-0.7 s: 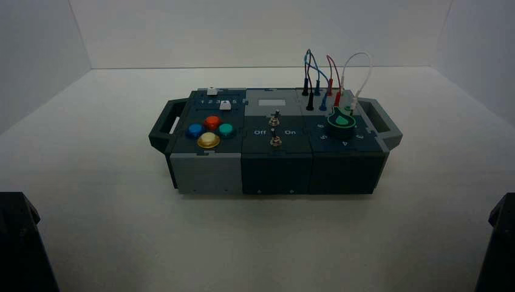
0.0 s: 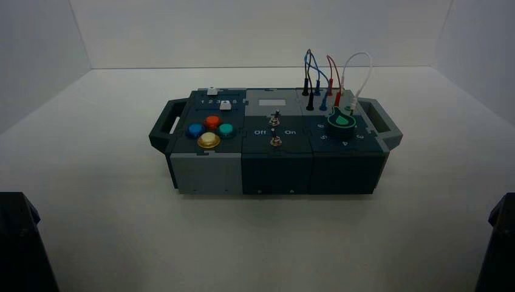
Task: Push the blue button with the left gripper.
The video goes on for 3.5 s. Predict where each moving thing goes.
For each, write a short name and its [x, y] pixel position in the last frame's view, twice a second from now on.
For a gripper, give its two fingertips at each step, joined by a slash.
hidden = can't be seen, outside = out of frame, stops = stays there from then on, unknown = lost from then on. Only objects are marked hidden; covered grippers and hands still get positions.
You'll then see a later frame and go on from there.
left gripper: outside outside outside [140, 20]/[144, 16] [159, 56]/[164, 53] [170, 84]/[175, 82] [182, 106]/[187, 104] [189, 123]/[194, 121]
right gripper: outside outside outside outside [305, 25]/[310, 28] [282, 42]/[287, 45] [277, 46]/[282, 48] [280, 47]/[285, 50]

